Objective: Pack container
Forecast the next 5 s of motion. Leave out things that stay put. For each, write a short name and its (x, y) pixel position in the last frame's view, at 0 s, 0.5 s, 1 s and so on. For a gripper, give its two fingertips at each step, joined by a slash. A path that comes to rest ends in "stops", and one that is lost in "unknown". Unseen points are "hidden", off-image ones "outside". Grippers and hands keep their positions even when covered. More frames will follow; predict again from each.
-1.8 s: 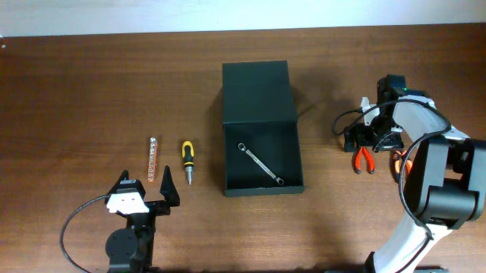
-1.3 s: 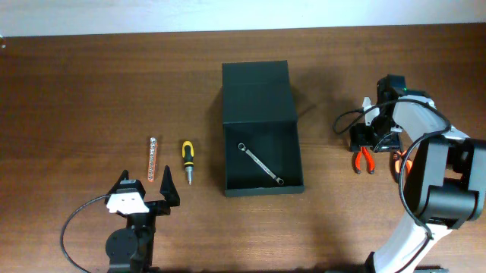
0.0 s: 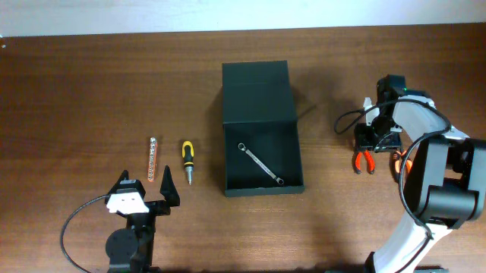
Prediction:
small red-handled cutting pliers: (364, 156) (366, 157) (367, 158) (368, 159) (371, 145) (367, 112) (325, 105) (289, 122) (273, 141) (272, 147) (271, 152)
robot's right gripper: (357, 150)/(374, 150) (358, 152)/(372, 152) (361, 152)/(368, 152) (363, 151)/(367, 151) (366, 138)/(370, 138) (371, 99)/(374, 99) (309, 91)/(311, 90) (265, 113)/(267, 111) (263, 134)/(264, 133) (265, 149)/(266, 148) (261, 144)/(262, 143)

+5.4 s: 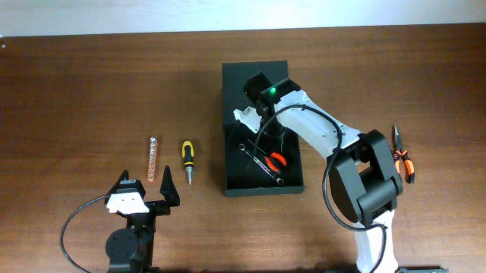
robot's right gripper: (262, 152)/(263, 151) (256, 159)/(267, 147) (247, 143)/(269, 123) (295, 88)/(331, 73) (351, 77)/(398, 71) (390, 124)/(437, 129) (380, 147)/(419, 155) (378, 149)/(416, 155) (376, 165)/(412, 170) (373, 163)/(408, 166) (371, 165)/(405, 167)

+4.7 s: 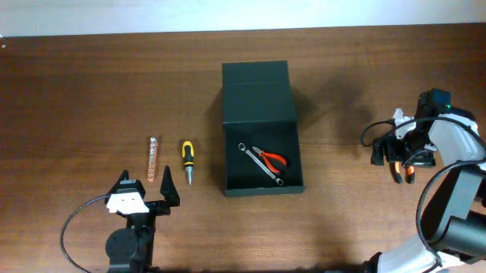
orange and black needle-nose pliers: (402, 155) (402, 155) (402, 155) (400, 155) (394, 152) (392, 149) (391, 148) (400, 131) (390, 77) (298, 94) (256, 127)
robot's right gripper: (373, 162)/(407, 164) (370, 166)/(404, 168) (369, 166)/(402, 169) (373, 164)/(395, 165) (379, 164)/(387, 165) (381, 164)/(385, 165) (382, 164)/(383, 164) (391, 147)/(391, 148) (372, 93)/(372, 93) (303, 114)/(303, 114) (271, 142)/(272, 142)

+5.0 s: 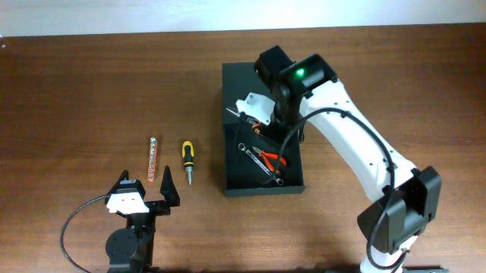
orange and black needle-nose pliers: (256, 127) (259, 148) (259, 154) (260, 159) (258, 160) stops
robot's right gripper: (271, 142)/(272, 142) (274, 164)/(274, 164) (267, 166)/(267, 166) (270, 175)/(270, 174) (268, 171)/(268, 171) (265, 178)/(270, 171) (261, 181)/(274, 164) (254, 133)/(276, 105) (348, 76)/(393, 63) (438, 79)/outside (421, 111)/(462, 123)

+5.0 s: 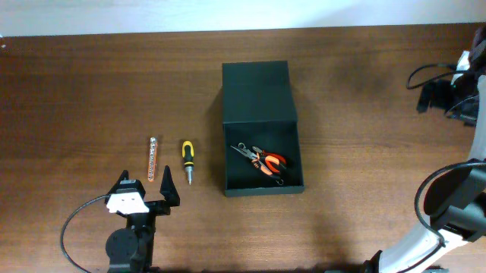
robot's left gripper: (128, 172)/(166, 167) (124, 168)/(164, 164) (131, 163)/(172, 165) (113, 128)/(163, 136) (144, 119)/(187, 130) (165, 119)/(205, 130) (151, 130)/(193, 122) (157, 138)/(197, 132) (167, 134)/(205, 132) (157, 159)/(193, 155) (165, 152)/(201, 149)

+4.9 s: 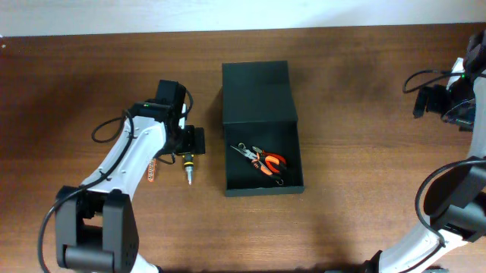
robot's left gripper: (164, 152)/(200, 149) (168, 152)/(203, 149) (169, 150)/(203, 147) (171, 155)/(204, 152) (171, 156)/(204, 153) (168, 157)/(202, 152) (168, 157)/(202, 152) (168, 157)/(201, 153) (168, 158)/(202, 154) (175, 158)/(198, 155) (178, 153)/(196, 150)

